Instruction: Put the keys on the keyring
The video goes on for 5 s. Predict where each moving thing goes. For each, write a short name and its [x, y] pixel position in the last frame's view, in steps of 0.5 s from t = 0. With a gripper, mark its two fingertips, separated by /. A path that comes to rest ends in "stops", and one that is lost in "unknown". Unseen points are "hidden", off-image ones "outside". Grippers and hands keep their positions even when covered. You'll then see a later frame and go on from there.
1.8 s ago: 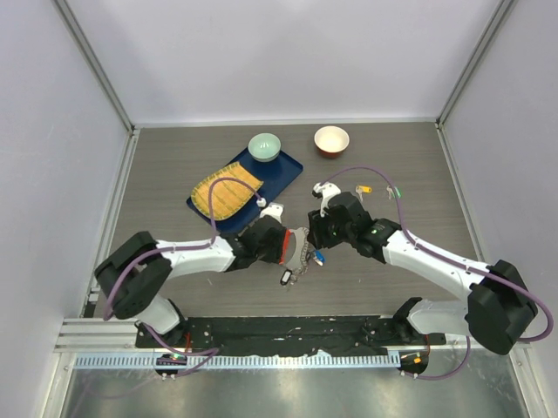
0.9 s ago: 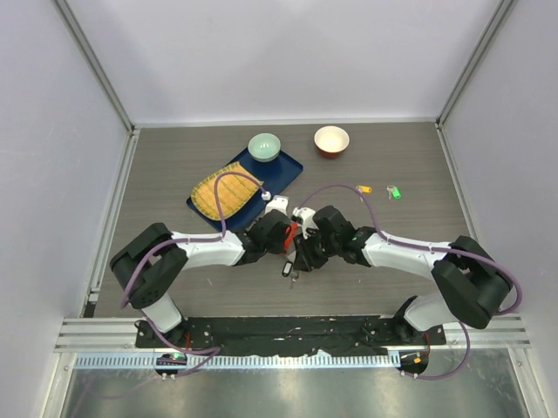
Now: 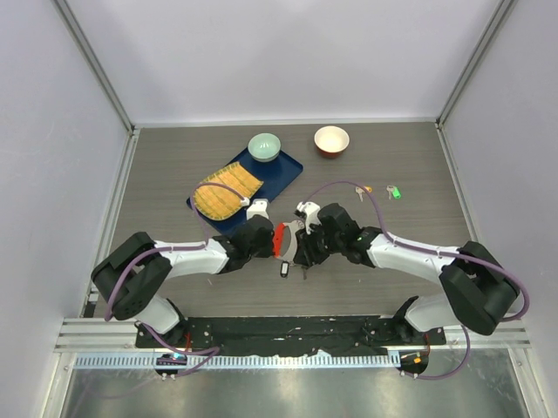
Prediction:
metal keyring holder with red handle: [289, 241] [287, 241] [286, 240] [290, 234] [298, 222] [317, 217] [306, 223] [297, 226] [296, 230] [290, 242] [296, 242]
key with black tag: [284, 270] [284, 268] [283, 256] [287, 239] [303, 234] hidden [308, 239] [303, 243] [300, 245] [281, 247] [284, 244]
key with blue tag: hidden hidden hidden hidden [314, 222] hidden hidden [299, 235] [303, 237] hidden hidden
robot's left gripper: [271, 244]/[272, 244] [271, 245]/[272, 245] [265, 247]/[267, 247] [246, 238]/[256, 239] [245, 231]/[259, 235] [263, 224]/[278, 231] [279, 234]/[295, 244] [282, 228]/[297, 240] [271, 229]/[288, 240] [253, 231]/[273, 238] [259, 247]/[280, 251]
robot's right gripper: [295, 260]/[301, 256] [293, 266]/[297, 262] [296, 259]/[296, 259] [302, 230]/[302, 230] [307, 214]/[307, 214] [325, 197]/[325, 197] [303, 214]/[303, 214] [296, 217]/[296, 217] [294, 225]/[295, 225] [278, 256]/[284, 256] [284, 224]/[303, 223]

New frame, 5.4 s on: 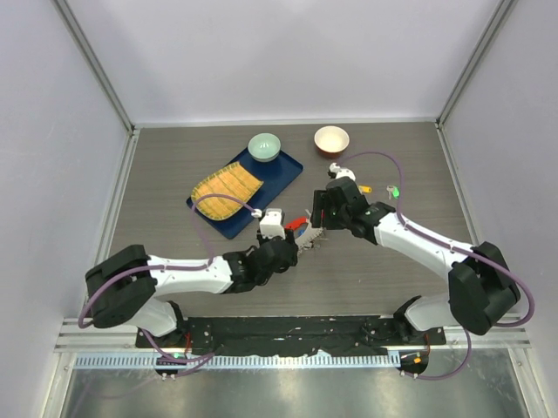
metal keyring holder with red handle: [303, 233] [303, 232] [303, 232] [303, 232] [303, 232] [303, 232] [303, 232] [303, 232] [303, 232] [298, 234] [287, 234]
key with blue tag: [301, 231] [300, 232] [300, 232] [300, 232] [301, 232] [301, 232] [301, 232] [301, 232] [301, 232] [299, 232] [286, 241]
key with red tag: [315, 217] [314, 217] [314, 217] [314, 217] [314, 217] [314, 217] [314, 217] [314, 217] [314, 217] hidden [303, 227]
robot's left gripper: [283, 245]/[297, 246] [281, 253]/[288, 252] [280, 253]/[285, 253] [277, 253]/[286, 252] [282, 251]/[291, 251] [279, 252]/[289, 251] [280, 248]/[287, 248] [279, 251]/[284, 250] [282, 252]/[282, 252] [282, 243]/[282, 243] [274, 225]/[275, 225]
robot's right gripper: [313, 220]/[332, 219] [319, 224]/[339, 223] [321, 227]/[339, 226] [319, 228]/[338, 227] [319, 228]/[338, 227] [318, 228]/[336, 227] [317, 228]/[336, 227] [317, 230]/[335, 228] [317, 230]/[335, 229] [308, 221]/[325, 219] [302, 230]/[315, 221]

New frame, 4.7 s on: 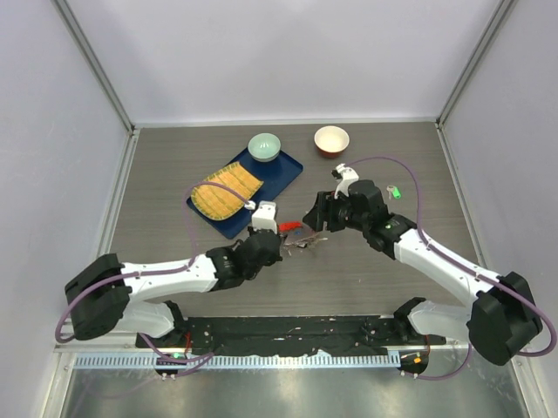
metal keyring holder with red handle: [296, 235] [284, 234] [282, 239] [282, 244] [283, 253] [284, 258] [281, 258] [279, 254] [280, 251] [280, 248] [280, 245]
key with black tag: [289, 250] [287, 250] [285, 259] [292, 261] [288, 273] [286, 281] [286, 279] [287, 274] [286, 268] [289, 263] [296, 260]
key with blue tag: [298, 233] [281, 246] [276, 258] [283, 262] [281, 272] [280, 279] [279, 278] [279, 275] [278, 270] [280, 266] [287, 263]
key with red tag: hidden [298, 233] [287, 249] [290, 251] [286, 263] [285, 272] [285, 272] [285, 270] [283, 265] [280, 262] [279, 260]
robot's left gripper: [279, 238]/[279, 238] [276, 223]/[277, 223] [283, 221]/[283, 221] [282, 231]/[283, 231] [285, 240]/[285, 240] [287, 247]/[287, 247] [285, 244]/[285, 244] [281, 235]/[281, 235] [282, 228]/[282, 228] [292, 222]/[292, 222] [285, 218]/[286, 218]
robot's right gripper: [305, 219]/[321, 216] [300, 230]/[311, 219] [291, 230]/[299, 216] [290, 237]/[295, 222] [292, 248]/[295, 232] [292, 249]/[293, 239] [291, 245]/[291, 245] [289, 238]/[289, 238] [288, 236]/[288, 236] [286, 235]/[286, 235] [289, 240]/[291, 234]

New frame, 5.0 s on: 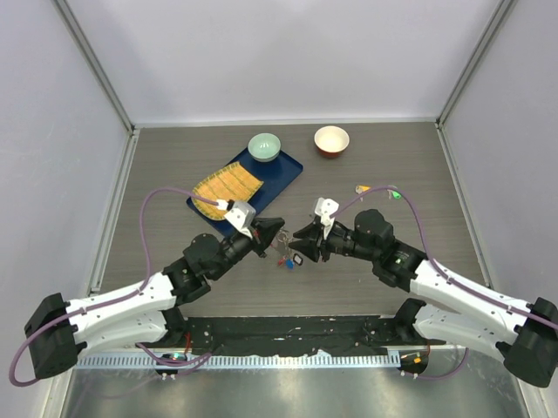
metal keyring holder with red handle: [281, 244] [280, 243] [280, 243] [281, 243] [286, 243] [298, 235] [301, 251] [298, 257] [298, 257] stops
key with black tag: [297, 259] [293, 262] [288, 265] [286, 267] [289, 264] [300, 253] [296, 267] [297, 273] [299, 274] [297, 280] [297, 281]
key with blue tag: [289, 263] [284, 265] [279, 267] [276, 268] [282, 265] [296, 251] [286, 270] [287, 279] [290, 279] stops
key with red tag: [281, 261] [278, 262] [276, 263] [277, 263] [288, 261] [306, 247] [303, 260] [305, 265] [306, 267] [305, 276] [305, 277]
robot's left gripper: [283, 219]/[283, 219] [283, 224]/[283, 225] [286, 225]/[286, 226] [289, 226]/[289, 226] [278, 221]/[282, 227] [266, 223]/[275, 231] [265, 233]/[278, 245] [283, 239]/[291, 251] [293, 241]/[298, 251] [280, 241]/[285, 251] [293, 244]/[296, 253]
robot's right gripper: [290, 243]/[294, 234] [289, 234]/[293, 222] [285, 235]/[287, 224] [284, 235]/[284, 231] [289, 231]/[289, 231] [300, 224]/[300, 224] [304, 238]/[304, 238] [302, 247]/[302, 247] stops

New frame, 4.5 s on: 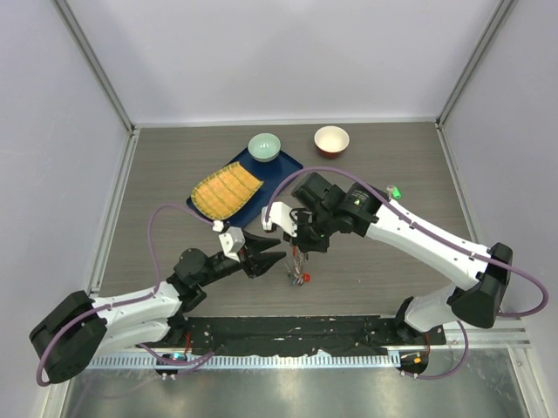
metal keyring holder with red handle: [296, 261] [296, 261] [296, 261] [296, 261] [296, 261] [294, 256] [291, 247] [293, 246] [290, 247] stops
key with black tag: [297, 280] [297, 281] [297, 281] [297, 281] [297, 282] [296, 278] [295, 271] [295, 272] [297, 269] [296, 274] [296, 276]
key with blue tag: [294, 280] [294, 280] [294, 280] [294, 280] [294, 280] [289, 275] [285, 268] [284, 267] [286, 267] [288, 272] [288, 276]
robot's left gripper: [280, 241]/[285, 251] [294, 244]/[296, 253] [298, 245]/[299, 251] [296, 248]/[296, 251] [297, 250]/[297, 250] [295, 244]/[295, 244] [291, 236]/[291, 236] stops
robot's right gripper: [302, 249]/[302, 249] [301, 251]/[301, 250] [302, 250]/[302, 250] [301, 250]/[301, 250] [301, 251]/[301, 250] [303, 246]/[306, 230] [302, 248]/[308, 234] [299, 239]/[304, 227] [299, 237]/[299, 237] [290, 245]/[290, 245] [299, 238]/[302, 230]

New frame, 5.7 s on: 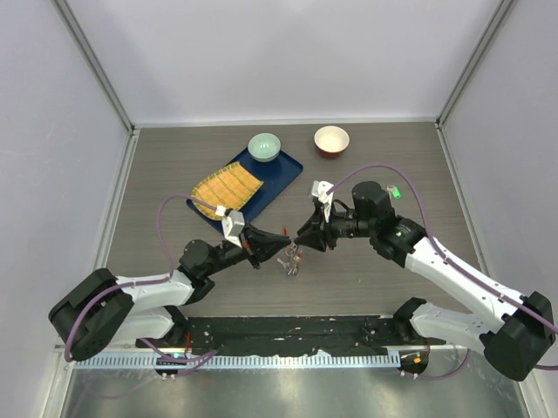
metal keyring holder with red handle: [289, 250] [289, 250] [289, 251] [295, 239] [294, 239] [294, 239] [290, 236] [283, 231] [291, 244] [293, 253] [296, 251]
key with black tag: [293, 270] [292, 272] [293, 273] [291, 269] [293, 261] [295, 254] [291, 260] hidden [300, 274] [299, 272] [303, 279]
key with blue tag: [289, 271] [286, 273] [289, 275] [287, 267] [287, 260] [287, 254] hidden hidden [295, 269] [290, 272] [295, 275]
key with red tag: [297, 260] [294, 269] [295, 271] [292, 263] [294, 257] [296, 252] hidden hidden [303, 279] [307, 274] [309, 276]
robot's left gripper: [290, 239]/[290, 239] [289, 238]/[289, 238] [289, 239]/[289, 239] [279, 229]/[284, 240] [275, 230]/[290, 252] [284, 234]/[301, 255] [289, 231]/[295, 236] [274, 223]/[280, 227] [271, 235]/[281, 245] [266, 227]/[279, 243] [285, 238]/[291, 253]
robot's right gripper: [296, 240]/[298, 232] [294, 241]/[295, 237] [291, 241]/[291, 239] [299, 227]/[299, 227] [300, 221]/[300, 221] [298, 225]/[298, 225] [299, 227]/[300, 227] [301, 230]/[301, 230] [300, 235]/[300, 235] [302, 244]/[302, 244] [303, 244]/[303, 244]

